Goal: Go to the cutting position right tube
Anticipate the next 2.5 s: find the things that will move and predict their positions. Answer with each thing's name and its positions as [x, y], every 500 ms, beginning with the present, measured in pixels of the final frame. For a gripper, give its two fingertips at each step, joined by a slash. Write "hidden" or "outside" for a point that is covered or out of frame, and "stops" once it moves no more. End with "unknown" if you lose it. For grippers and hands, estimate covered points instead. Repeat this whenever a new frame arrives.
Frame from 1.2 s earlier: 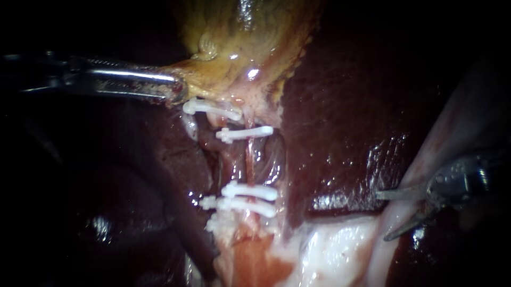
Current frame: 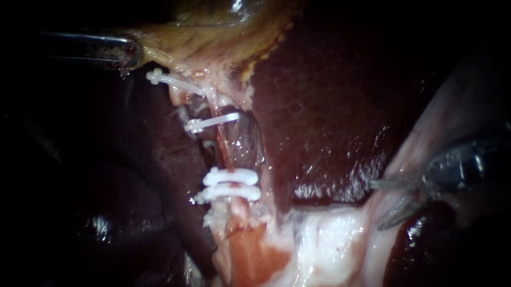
thin red tube with white clips: [224, 150] [225, 150] [225, 151] [222, 153] [218, 155] [214, 157]
right gripper: [370, 184]/[378, 228] [310, 158]/[312, 200] [250, 133]/[247, 171] [217, 136]/[215, 175] [191, 147]/[191, 186] [166, 158]/[168, 197]

